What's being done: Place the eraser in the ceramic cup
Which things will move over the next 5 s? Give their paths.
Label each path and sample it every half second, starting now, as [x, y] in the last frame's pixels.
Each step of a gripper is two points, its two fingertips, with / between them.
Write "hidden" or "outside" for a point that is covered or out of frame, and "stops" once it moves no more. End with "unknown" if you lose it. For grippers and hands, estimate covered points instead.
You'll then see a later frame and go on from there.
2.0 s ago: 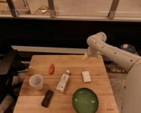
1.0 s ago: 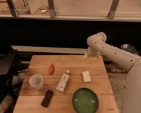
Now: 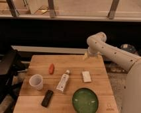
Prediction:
robot's right gripper: [84, 61]/[97, 59] [83, 62]/[96, 60] [75, 67]/[88, 64] [70, 70]/[83, 67] [69, 71]/[82, 67] [61, 74]/[76, 71] [53, 81]/[68, 77] [50, 83]/[65, 79] [47, 86]/[63, 81] [40, 94]/[57, 88] [36, 98]/[52, 93]

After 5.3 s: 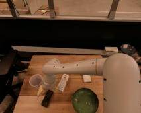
black eraser: [47, 98] [47, 98] [47, 99] [47, 98] [47, 85] [47, 68] [45, 64] [44, 64] [38, 68] [34, 72] [32, 75]
robot's right gripper: [39, 97]/[54, 92] [40, 97]/[56, 93] [41, 97]/[51, 95] [46, 94]/[48, 93] [49, 83]/[50, 83] [48, 60]/[49, 60] [47, 57]/[48, 57] [45, 57]/[46, 57] [36, 62]/[42, 60] [28, 67]/[42, 63] [29, 71]/[42, 67]

